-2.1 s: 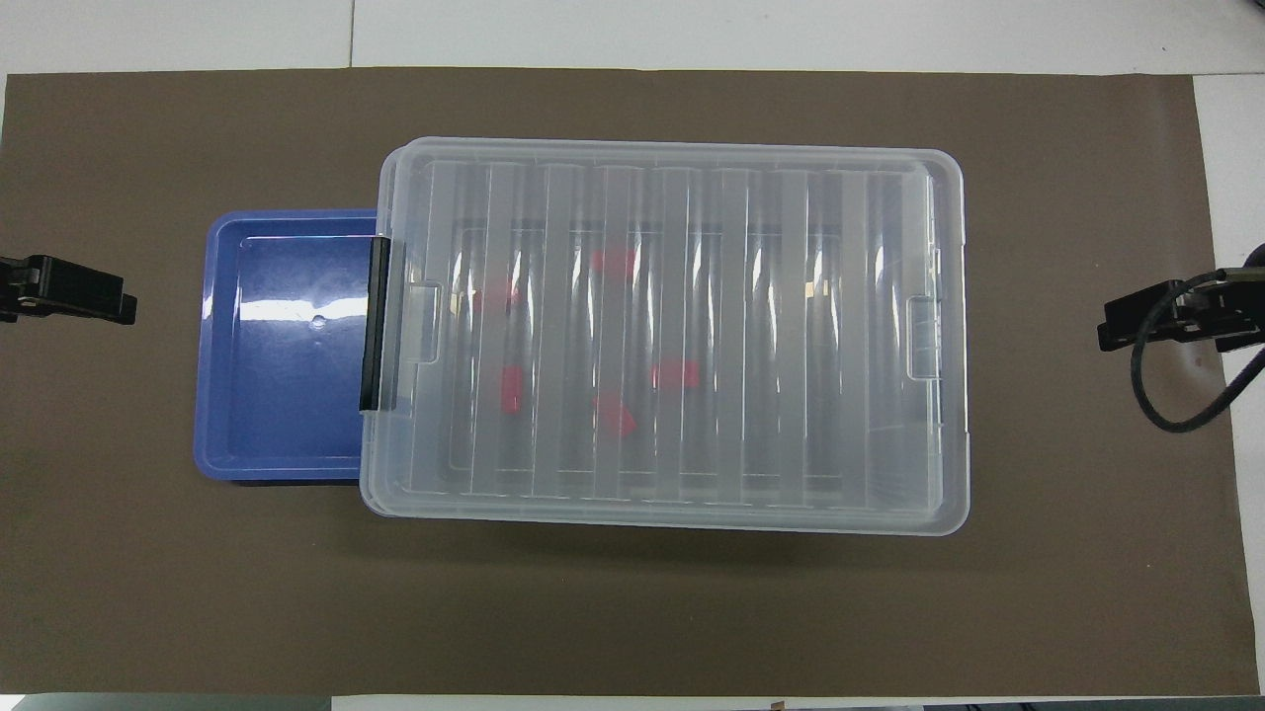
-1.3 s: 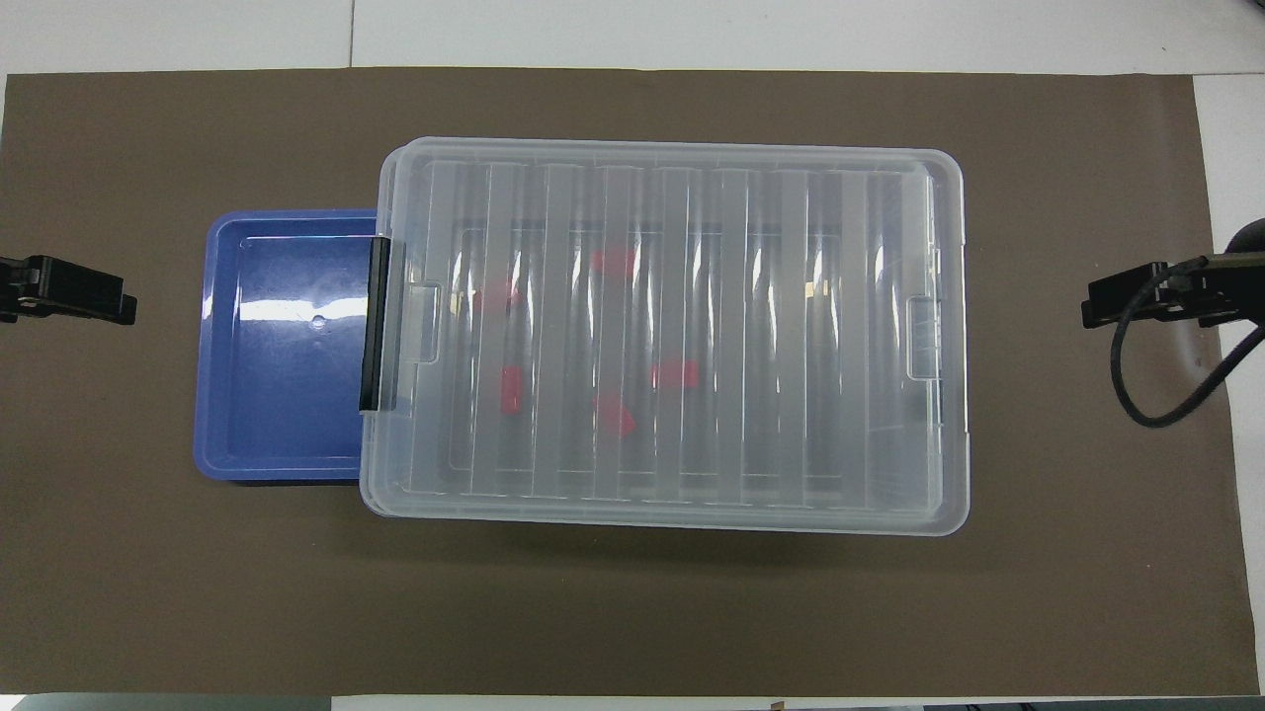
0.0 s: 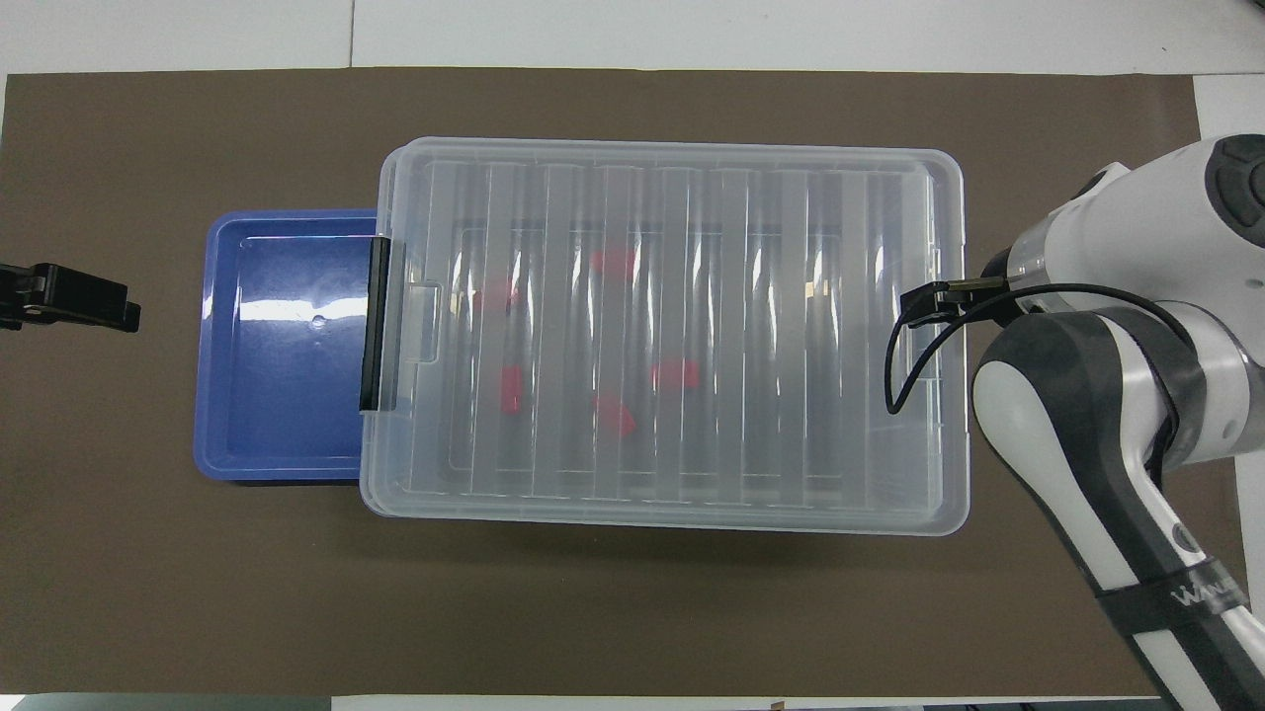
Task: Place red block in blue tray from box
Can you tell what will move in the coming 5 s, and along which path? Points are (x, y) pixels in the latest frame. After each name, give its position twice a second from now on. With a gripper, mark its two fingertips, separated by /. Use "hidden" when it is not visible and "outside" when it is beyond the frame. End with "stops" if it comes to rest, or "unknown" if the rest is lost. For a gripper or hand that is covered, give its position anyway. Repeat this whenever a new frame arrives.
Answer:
clear plastic lid: (670, 334) (670, 334) (674, 334) (708, 336) (731, 336) (772, 337) (811, 338) (847, 339) (879, 341) (899, 342) (903, 342)
robot's left gripper: (118, 313)/(6, 313) (118, 315)/(5, 314) (119, 313)/(7, 312) (121, 311)/(8, 310) (130, 310)/(19, 308) (130, 309)/(18, 308) (188, 301)/(78, 299) (361, 318)/(261, 319) (430, 332)/(337, 331) (467, 336)/(378, 336) (523, 336)/(444, 336)
robot's right gripper: (1001, 314)/(917, 317) (1015, 325)/(932, 334) (1033, 326)/(951, 336) (1064, 323)/(983, 336) (1086, 321)/(1005, 336) (1132, 321)/(1053, 340) (1162, 323)/(1084, 344) (1194, 326)/(1117, 350) (1226, 332)/(1150, 358) (1247, 336)/(1172, 364) (1253, 338)/(1178, 366)

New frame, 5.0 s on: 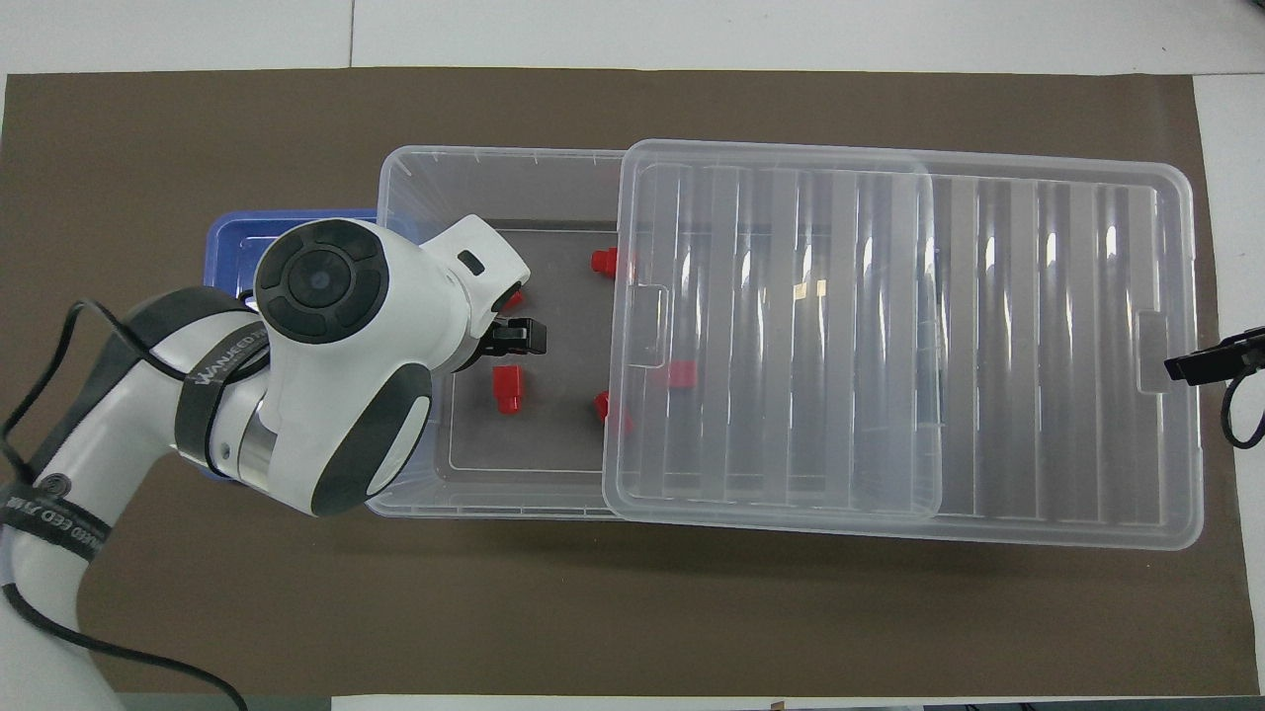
clear plastic lid: (903, 342) (904, 342) (905, 344) (905, 344) (905, 344) (905, 344) (905, 344) (904, 344) (879, 339) (846, 335) (806, 333)
red block: (508, 389) (508, 389) (512, 391) (516, 393) (467, 388) (346, 375) (269, 346) (284, 340) (300, 343) stops
robot's left gripper: (526, 337)/(448, 336) (538, 359)/(466, 358) (536, 370)/(488, 371) (532, 373)/(507, 376) (486, 358)/(456, 363) (361, 346)/(328, 349) (266, 319)/(236, 319) (299, 318)/(273, 319) (320, 328)/(283, 329) (290, 301)/(210, 303) (216, 269)/(117, 271)
robot's right gripper: (1253, 338)/(1178, 366) (1252, 337)/(1177, 365) (1257, 325)/(1180, 355) outside/(1196, 337) outside outside (1255, 353)/(1254, 353) (1209, 344)/(1209, 344) (1184, 339)/(1184, 339) (1149, 331)/(1148, 331) (1106, 329)/(1105, 329)

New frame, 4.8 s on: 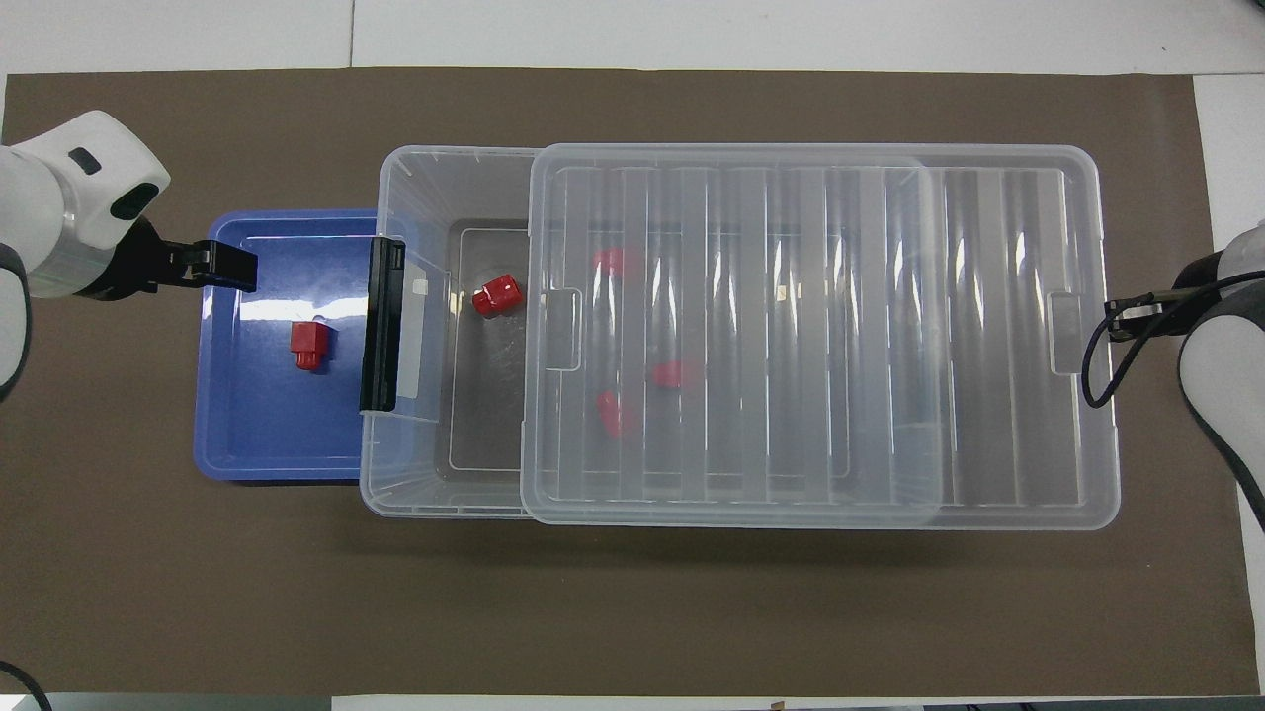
clear plastic lid: (818, 334) (782, 332) (753, 332) (727, 332) (710, 332) (690, 332) (684, 334) (680, 334) stops
robot's left gripper: (240, 275)/(146, 276) (163, 267)/(53, 271) (115, 276)/(0, 278) (108, 285)/outside stops
robot's right gripper: (1117, 330)/(1116, 330) (1080, 327)/(1079, 327) (1046, 327)/(1045, 327) (1021, 327)/(1020, 327) (996, 328)/(995, 328) (982, 330)/(981, 330) (977, 333)/(976, 333) (976, 333)/(975, 333) (970, 334)/(969, 334) (1039, 326)/(997, 328) (1185, 330)/(1083, 331)

